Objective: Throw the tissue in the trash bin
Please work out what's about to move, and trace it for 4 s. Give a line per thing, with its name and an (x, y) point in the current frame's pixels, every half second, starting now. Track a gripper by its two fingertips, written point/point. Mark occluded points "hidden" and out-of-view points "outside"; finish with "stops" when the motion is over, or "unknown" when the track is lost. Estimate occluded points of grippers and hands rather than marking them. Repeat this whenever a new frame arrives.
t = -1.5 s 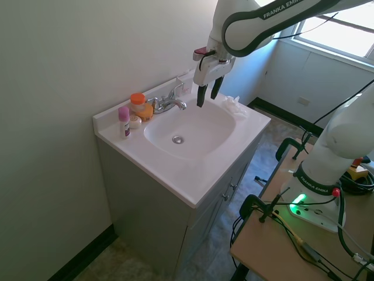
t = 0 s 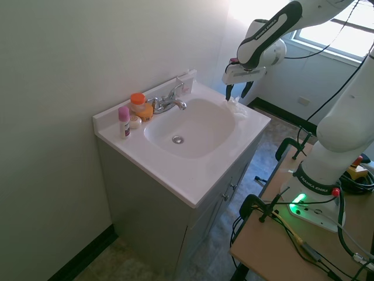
crumpled white tissue: (234, 107) (234, 107) (234, 108) (234, 108) (235, 99) (243, 69) (239, 77) (235, 85) (233, 90)
gripper: (242, 96)/(229, 98) (239, 100)/(226, 103) (237, 101)/(227, 103) (234, 103)/(229, 104) (233, 98)/(232, 98) (243, 64)/(243, 64) (238, 76)/(238, 76) (233, 85)/(233, 85) (234, 86)/(232, 86)

